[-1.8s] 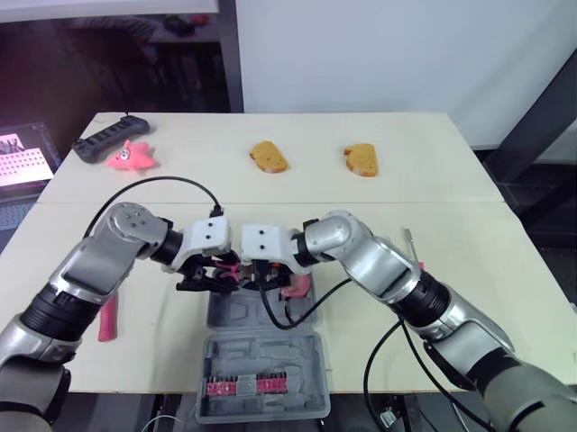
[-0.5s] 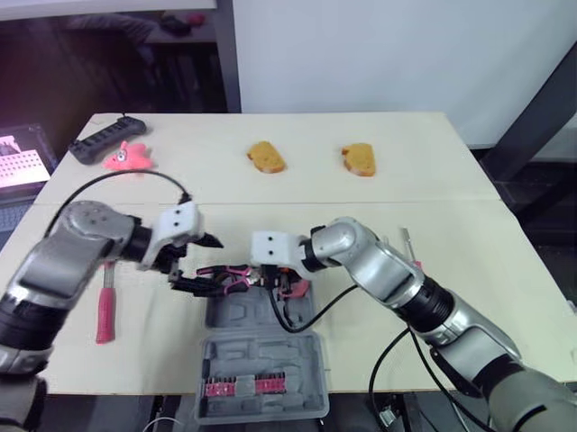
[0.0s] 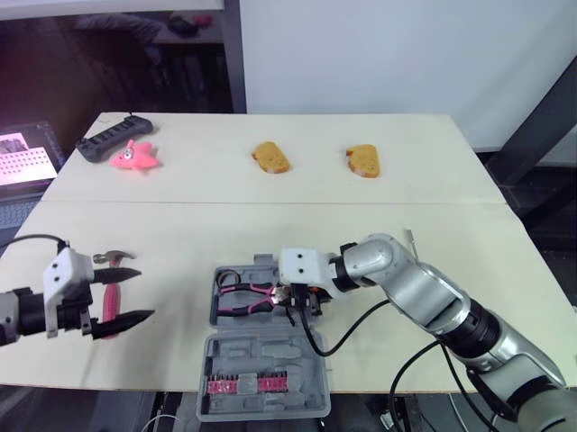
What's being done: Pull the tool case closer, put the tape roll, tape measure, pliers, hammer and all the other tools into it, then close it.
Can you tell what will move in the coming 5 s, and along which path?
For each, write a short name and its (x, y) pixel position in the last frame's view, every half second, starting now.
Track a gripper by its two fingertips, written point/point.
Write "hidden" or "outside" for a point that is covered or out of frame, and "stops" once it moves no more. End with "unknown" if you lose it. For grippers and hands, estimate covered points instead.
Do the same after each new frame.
pink and black pliers: (256, 298) (254, 304) (253, 306) (252, 307) stops
left gripper: (142, 273)/(155, 311) (151, 284)/(154, 332) (156, 279)/(160, 326) (161, 274)/(167, 320) (167, 269)/(173, 314) (167, 269)/(174, 313) (167, 272)/(174, 316) (168, 277)/(174, 320) (173, 290)/(178, 325) (182, 310)/(185, 331) (190, 330)/(192, 336)
right gripper: (280, 292)/(280, 299) (278, 299)/(278, 305) (274, 301)/(274, 308) (270, 304)/(270, 311) (267, 306)/(266, 313) (255, 307)/(254, 314) (248, 309)/(248, 315) (246, 310)/(246, 316) (262, 313)/(262, 318) (288, 316)/(288, 321) (314, 320)/(314, 323)

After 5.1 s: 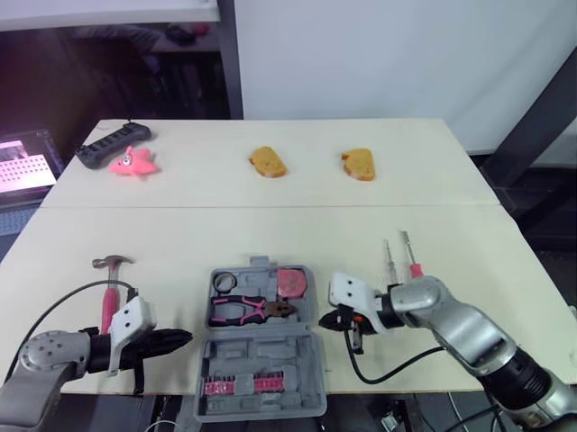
pink and black pliers: (252, 311) (255, 310) (259, 281) (261, 271) (266, 268) (268, 272) (268, 275) (269, 276) stops
grey tool case: (261, 342) (264, 340) (265, 307) (268, 295) (272, 293) (275, 297) (276, 300) (276, 302) stops
black tape roll: (225, 283) (230, 281) (237, 254) (239, 246) (243, 245) (245, 248) (246, 250) stops
pink tape measure: (291, 283) (296, 283) (298, 260) (300, 250) (303, 249) (306, 253) (307, 255) stops
clear tester screwdriver: (391, 266) (396, 268) (399, 270) stops
pink-handled hammer: (111, 299) (116, 296) (123, 290) (123, 290) (125, 289) (125, 289) (124, 290) (124, 291) (122, 291) (119, 293) (116, 294)
left gripper: (192, 334)/(193, 337) (217, 328)/(217, 331) (223, 295)/(223, 298) (227, 284)/(227, 287) (232, 282)/(232, 284) (234, 285)/(234, 288) (235, 288)/(235, 291) (236, 290)/(236, 293) (219, 291)/(219, 294) (190, 292)/(190, 295) (144, 293)/(147, 301)
right gripper: (319, 320)/(319, 324) (310, 327)/(310, 329) (309, 300)/(309, 302) (311, 287)/(311, 290) (314, 285)/(314, 288) (318, 289)/(318, 292) (319, 292)/(319, 294) (320, 294)/(320, 296) (332, 290)/(332, 293) (353, 284)/(353, 286) (384, 275)/(381, 283)

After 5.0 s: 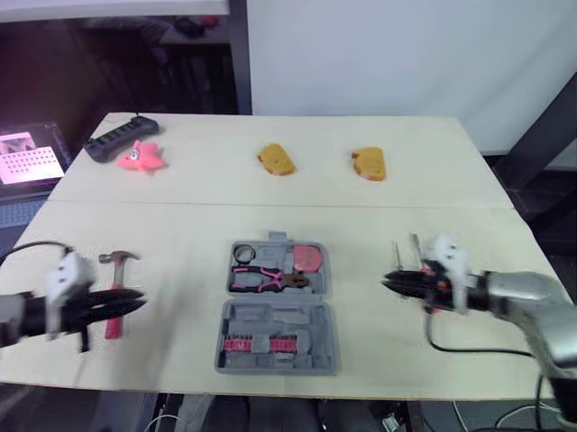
clear tester screwdriver: (400, 270) (398, 269) (400, 270) (400, 270) (399, 269) (395, 270) (379, 294) (360, 324) stops
left gripper: (144, 293)/(147, 301) (65, 293)/(86, 322) (73, 292)/(94, 320) (175, 275)/(189, 317) (210, 280)/(218, 330) (216, 283)/(221, 335) (219, 279)/(223, 329) (223, 274)/(225, 322) (223, 269)/(228, 317) (224, 273)/(231, 320) (223, 274)/(232, 321)
right gripper: (384, 275)/(381, 283) (464, 283)/(449, 314) (457, 280)/(441, 311) (407, 268)/(378, 282) (402, 268)/(373, 275) (398, 273)/(384, 276) (381, 298)/(372, 300) (362, 328)/(354, 329) (391, 306)/(361, 315) (384, 311)/(352, 317) (370, 318)/(357, 320)

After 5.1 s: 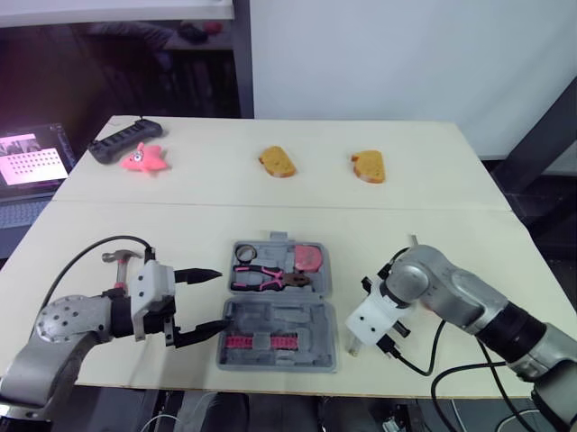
clear tester screwdriver: (363, 325) (364, 322) (365, 318) (366, 315) (365, 314) (361, 312) (362, 312) (362, 313) (366, 303) (370, 290) (348, 290)
left gripper: (223, 274)/(232, 321) (222, 274)/(230, 321) (221, 273)/(229, 320) (220, 273)/(227, 320) (221, 272)/(229, 317) (224, 267)/(231, 312) (225, 263)/(232, 308) (225, 261)/(232, 305) (223, 260)/(230, 302) (220, 258)/(229, 300) (213, 265)/(222, 307)
right gripper: (368, 320)/(359, 320) (368, 318)/(359, 318) (368, 316)/(359, 316) (369, 314)/(360, 314) (379, 319)/(355, 319) (371, 313)/(347, 313) (367, 313)/(355, 314) (366, 312)/(357, 315) (369, 302)/(361, 305) (373, 288)/(365, 292) (349, 287)/(344, 292)

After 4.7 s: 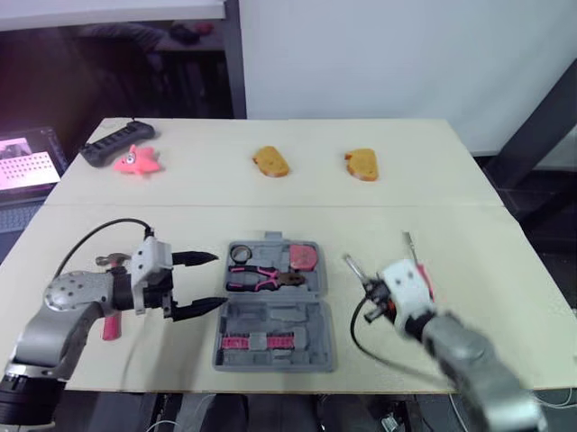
clear tester screwdriver: (371, 284) (333, 293) (294, 302) (262, 309) stops
left gripper: (219, 257)/(228, 299) (210, 270)/(217, 313) (200, 283)/(206, 328) (193, 292)/(197, 338) (192, 289)/(198, 335) (193, 289)/(200, 335) (194, 287)/(201, 332) (191, 287)/(198, 332) (178, 284)/(188, 326) (164, 280)/(178, 320) (88, 296)/(111, 328)
right gripper: (374, 283)/(367, 287) (333, 290)/(328, 296) (291, 298)/(289, 304) (258, 305)/(258, 312) (257, 306)/(256, 320) (255, 304)/(252, 327) (252, 306)/(252, 312) (260, 303)/(260, 308) (286, 280)/(286, 284) (312, 257)/(312, 260) (396, 280)/(384, 293)

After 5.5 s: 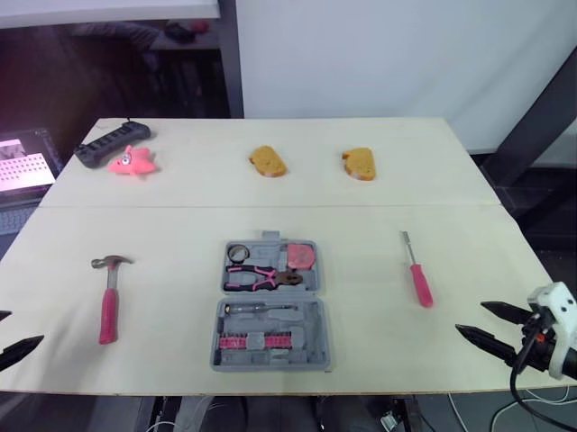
pink and black pliers: (262, 279) (266, 279) (269, 278) (272, 278) stops
grey tool case: (270, 304) (273, 304) (276, 304) (279, 304) stops
black tape roll: (238, 254) (242, 253) (246, 253) (249, 253) stops
pink tape measure: (301, 257) (304, 257) (308, 258) (310, 258) stops
clear tester screwdriver: (261, 308) (264, 307) (267, 307) stops
pink-handled hammer: (110, 299) (115, 297) (120, 294) (125, 292) (129, 291) (134, 289) (137, 289) (136, 292) (133, 297) (176, 298) (219, 298)
left gripper: (12, 312)/(44, 336) (50, 301)/(77, 315) (88, 289)/(111, 294) (118, 278)/(138, 280) (121, 273)/(142, 284) (132, 274)/(146, 277) (136, 271)/(147, 273) (136, 270)/(147, 274) (136, 273)/(147, 275) (191, 281)/(198, 286) (245, 290)/(249, 298)
right gripper: (481, 303)/(455, 325) (430, 288)/(410, 315) (379, 272)/(364, 306) (340, 259)/(328, 298) (340, 260)/(327, 298) (338, 259)/(325, 296) (336, 257)/(323, 293) (335, 259)/(321, 295) (334, 262)/(320, 297) (351, 268)/(337, 304) (368, 274)/(354, 312)

